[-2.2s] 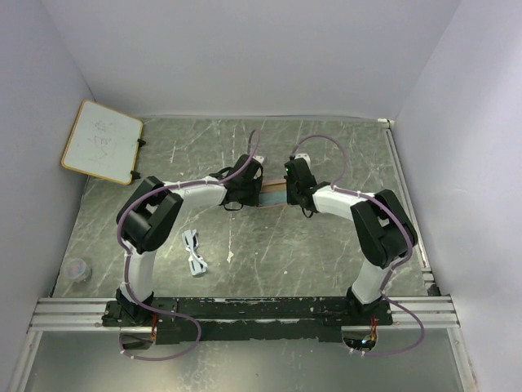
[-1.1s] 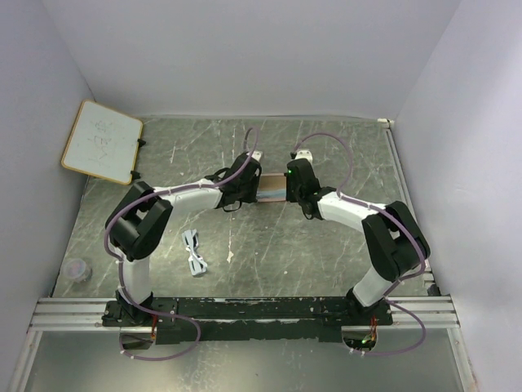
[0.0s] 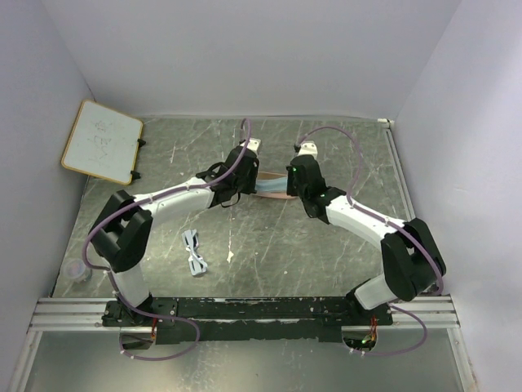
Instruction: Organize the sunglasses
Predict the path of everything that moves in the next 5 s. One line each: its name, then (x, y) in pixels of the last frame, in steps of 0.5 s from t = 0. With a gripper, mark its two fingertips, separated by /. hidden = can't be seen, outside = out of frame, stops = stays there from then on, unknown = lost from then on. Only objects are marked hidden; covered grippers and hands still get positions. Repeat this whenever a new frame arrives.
light blue cleaning cloth: (272, 186) (268, 188) (264, 211) (261, 232) (262, 234) (263, 235) (263, 232) stops
robot's left gripper: (254, 183)/(254, 183) (252, 181)/(252, 181) (245, 214)/(245, 214) (242, 225)/(242, 225) (245, 226)/(245, 226) (246, 225)/(246, 225) (248, 213)/(248, 213) (253, 209)/(253, 209) (248, 226)/(249, 226) (243, 226)/(249, 229) (249, 221)/(255, 223)
robot's right gripper: (290, 181)/(290, 181) (285, 184)/(285, 184) (281, 212)/(281, 212) (277, 226)/(277, 226) (277, 230)/(278, 230) (281, 233)/(281, 233) (283, 228)/(283, 228) stops

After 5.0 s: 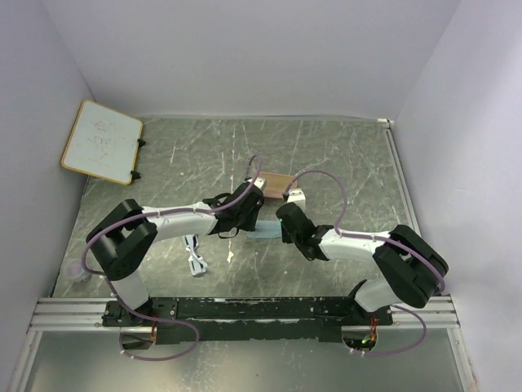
robot's left gripper: (249, 221)/(255, 223) (252, 214)/(258, 216) (256, 226)/(256, 226) (255, 227)/(255, 227) (252, 228)/(252, 228) (247, 230)/(247, 230) (250, 230)/(250, 230) (250, 230)/(250, 230) (250, 230)/(250, 230) (245, 228)/(246, 228) (246, 223)/(248, 223)
robot's right gripper: (286, 229)/(286, 229) (284, 222)/(289, 221) (282, 225)/(282, 225) (279, 227)/(279, 227) (279, 227)/(279, 227) (280, 228)/(280, 228) (281, 227)/(281, 227) (282, 234)/(282, 234) (284, 235)/(284, 235) (287, 232)/(287, 232) (276, 224)/(276, 224)

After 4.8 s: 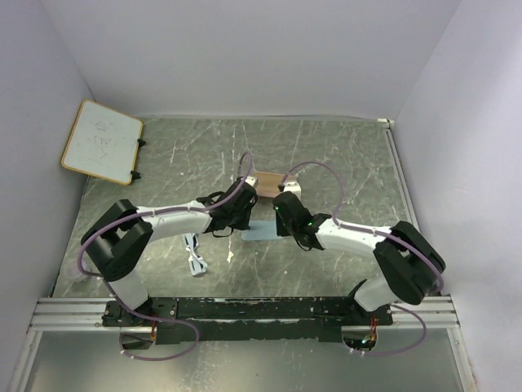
robot's left gripper: (246, 222)/(248, 223) (245, 224)/(247, 224) (244, 223)/(245, 223) (244, 223)/(245, 223) (238, 218)/(243, 219) (236, 224)/(243, 225) (238, 231)/(246, 231) (239, 232)/(246, 232) (240, 232)/(246, 231) stops

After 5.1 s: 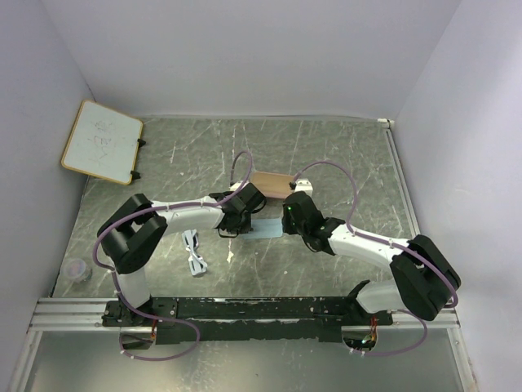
light blue cleaning cloth: (262, 229) (262, 229) (262, 229) (262, 229) (262, 229) (262, 229) (262, 227) (262, 224) (263, 222) (265, 214) (267, 205)
robot's left gripper: (244, 231)/(244, 231) (243, 231)/(243, 231) (242, 231)/(242, 231) (243, 231)/(243, 231) (243, 231)/(243, 231) (243, 231)/(243, 231) (243, 231)/(243, 231) (242, 230)/(242, 230) (243, 221)/(243, 221) (246, 212)/(246, 212) (247, 198)/(247, 198)
robot's right gripper: (283, 221)/(287, 220) (282, 226)/(286, 226) (279, 225)/(282, 224) (280, 228)/(284, 228) (279, 229)/(282, 228) (277, 228)/(280, 228) (278, 228)/(279, 228) (279, 226)/(279, 226) (278, 219)/(278, 219) (278, 213)/(278, 213) (279, 204)/(279, 204)

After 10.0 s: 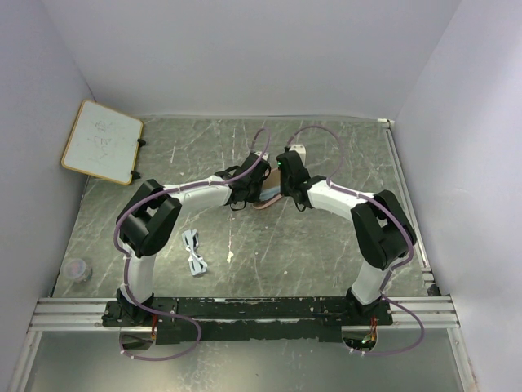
robot's left gripper: (255, 196)/(255, 196) (251, 195)/(251, 195) (246, 195)/(246, 195) (247, 200)/(247, 200) (248, 200)/(248, 200) (248, 200)/(248, 200) (246, 200)/(246, 200) (243, 198)/(243, 198) (243, 194)/(243, 194) (244, 188)/(244, 188) (244, 184)/(244, 184)
robot's right gripper: (287, 187)/(288, 187) (284, 194)/(284, 194) (280, 201)/(280, 201) (281, 200)/(281, 200) (282, 192)/(283, 192) (283, 192)/(283, 192) (282, 195)/(282, 195) (279, 202)/(279, 202) (280, 200)/(280, 200) (282, 191)/(282, 191) (283, 187)/(283, 187)

